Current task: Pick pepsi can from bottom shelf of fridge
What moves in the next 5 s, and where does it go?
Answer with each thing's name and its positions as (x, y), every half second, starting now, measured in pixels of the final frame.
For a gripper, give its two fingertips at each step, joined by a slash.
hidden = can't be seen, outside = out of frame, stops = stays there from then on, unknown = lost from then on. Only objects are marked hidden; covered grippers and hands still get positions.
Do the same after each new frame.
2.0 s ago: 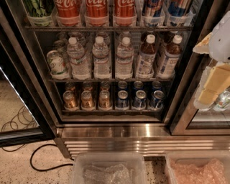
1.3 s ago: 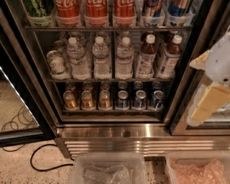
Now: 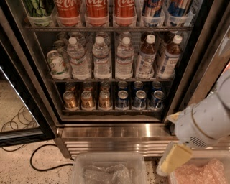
robot gripper: (160, 174)/(167, 118) (144, 176)/(160, 133) (138, 173)/(160, 135) (136, 168)/(162, 129) (135, 162)/(164, 124) (134, 156)/(169, 121) (129, 135)/(174, 110) (130, 115)/(181, 99) (130, 113)/(181, 98) (127, 118)/(178, 101) (120, 131)/(170, 110)

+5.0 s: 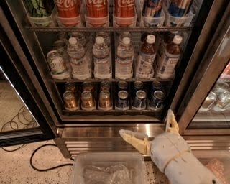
robot gripper: (120, 131)/(170, 110) (126, 137)/(178, 121) (129, 139)/(181, 126) (126, 138)/(178, 127) (119, 134)/(167, 125) (114, 130)/(158, 123) (112, 129)/(153, 119) (113, 130)/(152, 120) (113, 128)/(152, 121) (110, 126)/(147, 120) (111, 123)/(147, 118)

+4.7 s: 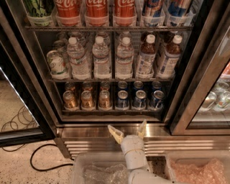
robot gripper: (109, 126)/(145, 120) (112, 121)/(148, 117) (114, 118)/(150, 114) (116, 116)/(151, 112) (117, 113)/(152, 110) (123, 111)/(156, 108) (127, 110)/(155, 108) (125, 109)/(152, 106) (124, 105)/(147, 103) (122, 103)/(145, 100) (125, 100)/(147, 99)

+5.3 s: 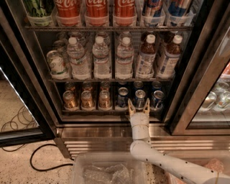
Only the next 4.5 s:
blue Pepsi can: (139, 99) (139, 99) (139, 99) (139, 99) (138, 99) (138, 98) (138, 96) (139, 95) (139, 99) (140, 103)
robot gripper: (129, 99)/(148, 98) (129, 98)/(148, 98) (129, 98)/(148, 98) (130, 97)/(147, 96) (131, 96)/(146, 96) (131, 96)/(146, 95) (131, 93)/(146, 93) (131, 92)/(147, 92) (131, 96)/(148, 95) (131, 101)/(149, 100)

